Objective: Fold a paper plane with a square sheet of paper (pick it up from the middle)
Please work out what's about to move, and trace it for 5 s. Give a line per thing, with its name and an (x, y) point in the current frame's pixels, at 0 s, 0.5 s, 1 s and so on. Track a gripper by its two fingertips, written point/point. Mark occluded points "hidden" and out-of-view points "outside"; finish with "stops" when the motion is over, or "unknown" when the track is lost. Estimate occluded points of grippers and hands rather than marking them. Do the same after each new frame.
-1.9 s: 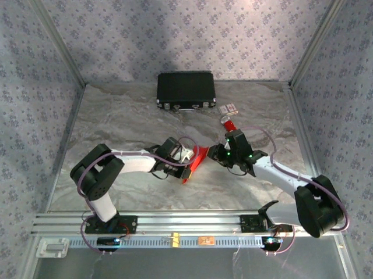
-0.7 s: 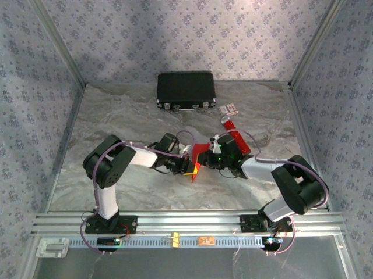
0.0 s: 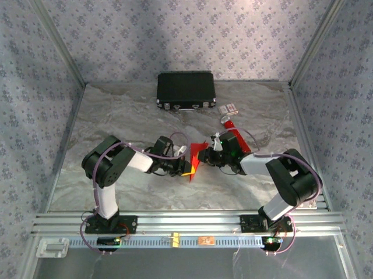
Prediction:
robot's left gripper: (194, 172)/(194, 172) (193, 171)/(193, 171) (192, 171)/(192, 171) (192, 171)/(192, 171) (192, 171)/(192, 171) (191, 171)/(192, 171) (190, 172)/(190, 172) (189, 174)/(189, 174) (189, 175)/(189, 175) stops

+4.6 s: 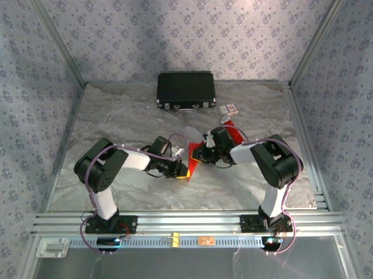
robot's left gripper: (188, 177)/(189, 177) (188, 178)/(188, 178) (187, 179)/(188, 179) (184, 185)/(184, 185) (187, 171)/(187, 170) (196, 165)/(196, 165) (196, 167)/(196, 167) (193, 174)/(193, 174) (187, 180)/(187, 180) (185, 176)/(185, 176) (193, 163)/(193, 163)

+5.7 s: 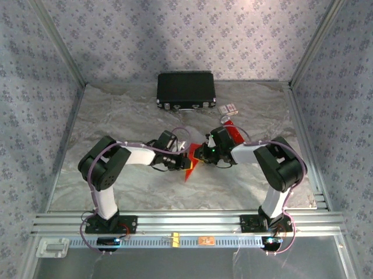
robot's right gripper: (194, 156)/(196, 157) (194, 157)/(195, 157) (192, 161)/(194, 161) (193, 158)/(194, 159) (193, 157)/(195, 158) (193, 157)/(195, 157) (192, 157)/(193, 157) (192, 157)/(193, 157) (196, 154)/(197, 155) (206, 148)/(207, 149) (207, 144)/(209, 145)

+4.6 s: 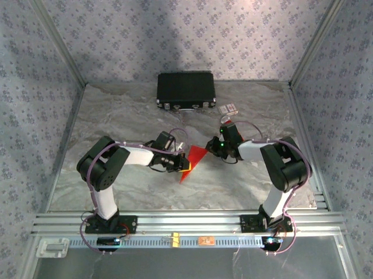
robot's left gripper: (190, 170)/(190, 170) (190, 170)/(190, 170) (189, 170)/(189, 170) (197, 163)/(197, 163) (192, 172)/(192, 172) (187, 178)/(187, 178) (177, 186)/(177, 186) (172, 180)/(172, 180) (173, 167)/(174, 167) (177, 167)/(180, 166) (181, 170)/(184, 169)
robot's right gripper: (207, 148)/(208, 149) (204, 145)/(206, 146) (201, 154)/(201, 154) (201, 154)/(201, 154) (200, 154)/(201, 155) (200, 155)/(201, 155) (200, 155)/(201, 155) (200, 154)/(201, 155) (205, 156)/(207, 157) (202, 159)/(204, 160) (200, 161)/(203, 162)

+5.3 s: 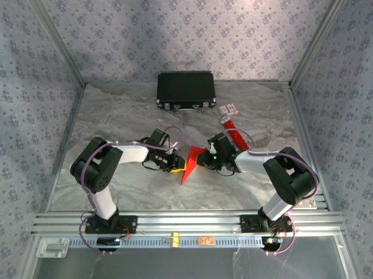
red folded paper plane: (192, 161) (192, 161) (193, 161) (194, 162) (189, 157) (184, 153) (180, 149) (176, 153) (173, 158) (175, 157) (177, 156)
robot's left gripper: (182, 170)/(186, 169) (183, 170)/(186, 170) (185, 171)/(186, 171) (186, 172)/(188, 171) (189, 172)/(191, 171) (191, 173)/(192, 173) (179, 160)/(179, 160) (170, 166)/(170, 166) (170, 167)/(171, 167) (172, 166)/(174, 166) (174, 167)/(176, 168)

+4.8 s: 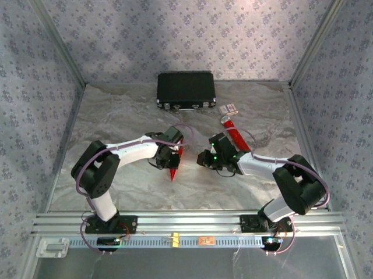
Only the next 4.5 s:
robot's left gripper: (173, 167)/(175, 167) (174, 168)/(177, 168) (174, 168)/(177, 169) (173, 167)/(180, 168) (173, 167)/(181, 166) (172, 161)/(181, 160) (134, 148)/(154, 143) (96, 139)/(117, 132) (101, 138)/(121, 134) (102, 136)/(121, 132)
robot's right gripper: (198, 161)/(201, 162) (198, 161)/(201, 162) (200, 162)/(204, 163) (206, 159)/(209, 160) (210, 159)/(213, 160) (212, 158)/(216, 160) (236, 134)/(253, 139) (250, 131)/(267, 132) stops

